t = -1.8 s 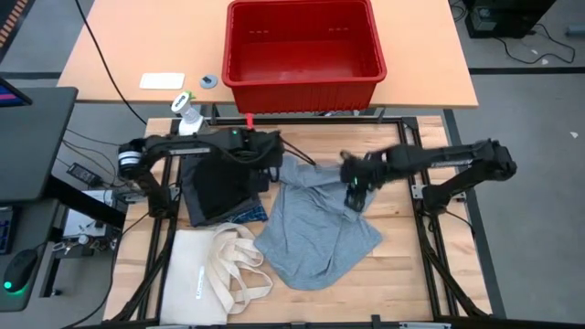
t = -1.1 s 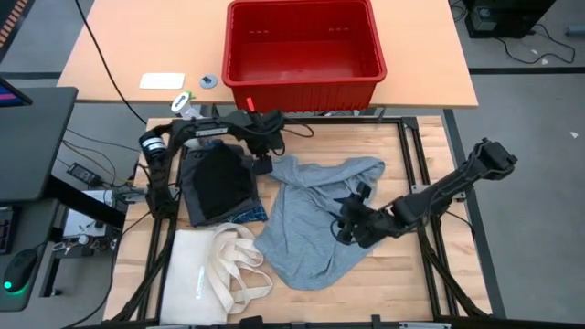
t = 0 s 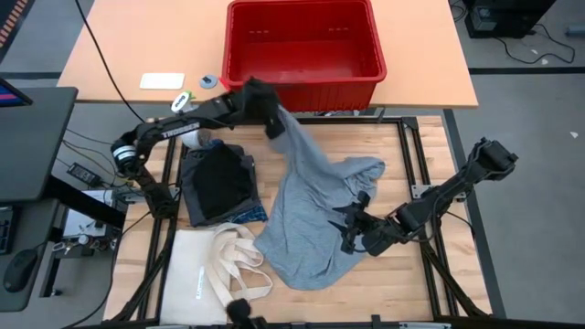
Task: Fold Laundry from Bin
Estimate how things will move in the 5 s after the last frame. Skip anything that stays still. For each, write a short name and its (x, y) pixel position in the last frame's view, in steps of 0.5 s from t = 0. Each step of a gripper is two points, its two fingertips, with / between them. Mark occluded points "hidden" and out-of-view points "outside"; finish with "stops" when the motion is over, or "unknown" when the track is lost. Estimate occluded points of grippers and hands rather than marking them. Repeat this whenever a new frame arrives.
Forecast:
gray-blue T-shirt: (315, 210) (317, 202) (317, 202) (316, 200) (315, 197) stops
robot's left gripper: (279, 110)/(279, 111) (271, 96)/(271, 96) (267, 100)/(267, 101) (260, 105)/(261, 105) (260, 105)/(260, 106) (252, 100)/(252, 100) (247, 105)/(247, 105) stops
robot's right gripper: (328, 221)/(332, 209) (305, 235)/(306, 223) (269, 257)/(270, 244) (272, 251)/(273, 242) (284, 253)/(284, 252) (287, 264)/(287, 261) (289, 260)/(290, 255) (290, 264)/(293, 248) (279, 260)/(282, 246) (275, 253)/(277, 244) (277, 251)/(277, 251)

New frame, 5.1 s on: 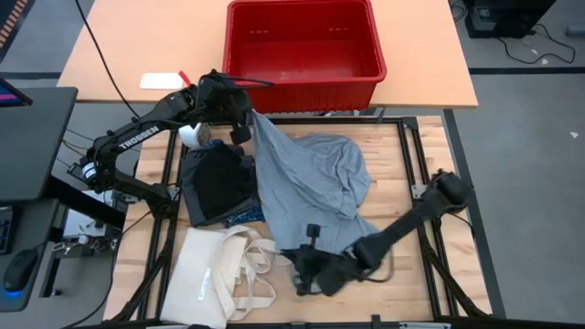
gray-blue T-shirt: (311, 196) (301, 197) (294, 184) (293, 167) (303, 144) (303, 151) (299, 179) (293, 206) (289, 227) (303, 241) (309, 243)
robot's left gripper: (251, 109)/(251, 110) (238, 82)/(238, 82) (213, 62)/(214, 62) (203, 35)/(203, 36) (190, 2)/(191, 2) (239, 11)/(239, 11) (206, 47)/(206, 47) (213, 95)/(213, 95) (223, 129)/(223, 130) (270, 139)/(270, 139) (287, 149)/(287, 153)
robot's right gripper: (280, 251)/(280, 250) (289, 303)/(289, 302) (338, 284)/(338, 283) (387, 195)/(387, 194) (407, 165)/(407, 164) (432, 142)/(432, 141) (440, 195)/(440, 194) (382, 278)/(382, 276) (326, 308)/(325, 306) (348, 293)/(349, 293) (368, 286)/(372, 277)

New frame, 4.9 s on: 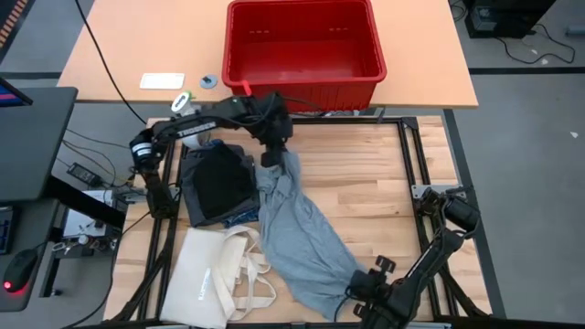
gray-blue T-shirt: (309, 244) (309, 241) (309, 241) (309, 241) (309, 241) (309, 241) (309, 241) (309, 241) (309, 246) (314, 256) (319, 258)
robot's left gripper: (284, 149)/(285, 150) (292, 150)/(290, 164) (306, 195)/(301, 206) (279, 189)/(279, 201) (249, 197)/(249, 208) (251, 197)/(251, 208) (252, 199)/(252, 209) (253, 201)/(252, 211) (253, 201)/(252, 212) (259, 201)/(258, 212) (276, 192)/(276, 202)
robot's right gripper: (362, 284)/(365, 278) (355, 285)/(361, 274) (332, 264)/(340, 253) (308, 225)/(316, 216) (286, 195)/(292, 184) (285, 185)/(290, 174) (284, 195)/(290, 185) (290, 183)/(291, 182) (285, 218)/(285, 217) (330, 290)/(330, 290) (380, 264)/(381, 263)

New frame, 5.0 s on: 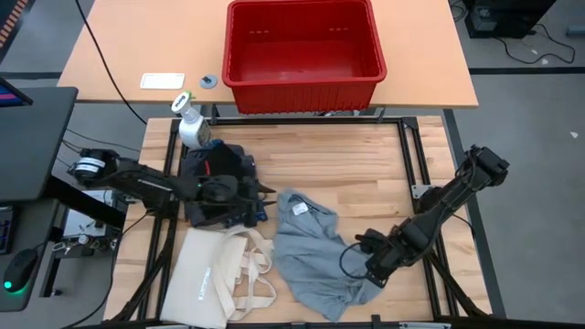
gray-blue T-shirt: (319, 258) (319, 258) (319, 258) (317, 256) (308, 241) (301, 209) (301, 158) (305, 125) (299, 161) (290, 204) (291, 210)
robot's left gripper: (276, 192)/(276, 202) (284, 183)/(283, 200) (284, 193)/(282, 199) (285, 195)/(285, 195) (285, 151)/(285, 151) (235, 127)/(235, 127) (248, 150)/(248, 150) (254, 141)/(254, 142) (277, 155)/(277, 156) (269, 195)/(269, 195) (260, 254)/(259, 255)
robot's right gripper: (380, 264)/(381, 263) (379, 275)/(384, 268) (359, 260)/(364, 253) (332, 237)/(335, 228) (289, 267)/(289, 255) (271, 245)/(272, 235) (298, 149)/(301, 143) (314, 97)/(317, 91) (313, 163)/(314, 155) (327, 214)/(328, 207) (310, 235)/(310, 226)

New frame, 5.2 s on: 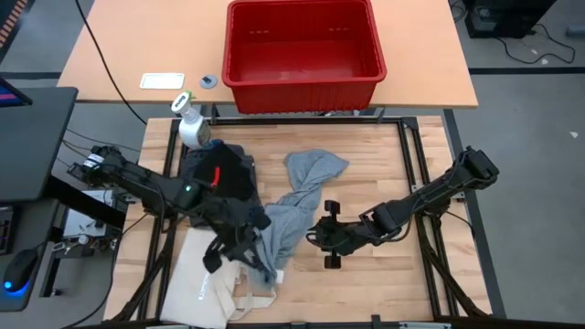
gray-blue T-shirt: (291, 212) (286, 228) (286, 228) (286, 228) (290, 229) (307, 232) (334, 238) (338, 240) (338, 240) (338, 240) (339, 232)
robot's left gripper: (261, 261)/(255, 266) (246, 253)/(238, 264) (251, 247)/(246, 255) (234, 235)/(230, 243) (234, 235)/(230, 243) (234, 235)/(231, 243) (247, 223)/(245, 231) (269, 208)/(269, 216) (274, 203)/(273, 211) (275, 202)/(274, 210) (270, 205)/(269, 212)
robot's right gripper: (309, 240)/(310, 231) (294, 249)/(294, 239) (266, 246)/(265, 236) (258, 237)/(257, 228) (265, 235)/(265, 234) (325, 252)/(325, 250) (370, 270)/(374, 262) (358, 243)/(362, 236) (344, 200)/(348, 195) (336, 174)/(342, 166) (339, 170)/(340, 169)

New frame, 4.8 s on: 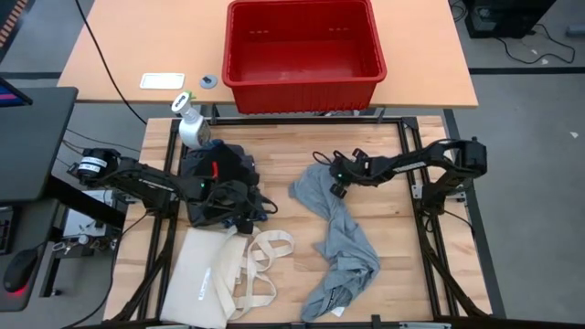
gray-blue T-shirt: (338, 240) (341, 217) (342, 214) (342, 212) (342, 212) (343, 213) (347, 219) (355, 228) (358, 232) stops
robot's left gripper: (272, 204)/(271, 211) (272, 205)/(271, 213) (271, 206)/(270, 213) (273, 205)/(273, 213) (273, 221)/(272, 229) (272, 221)/(270, 229) (270, 224)/(268, 232) (277, 219)/(276, 227) stops
robot's right gripper: (338, 174)/(341, 169) (346, 135)/(346, 135) (363, 146)/(368, 140) (323, 203)/(326, 193) (333, 217)/(334, 207) (328, 208)/(329, 205) (361, 226)/(362, 224) (404, 252)/(406, 249) (395, 272)/(398, 265) (363, 263)/(366, 252) (348, 252)/(348, 251)

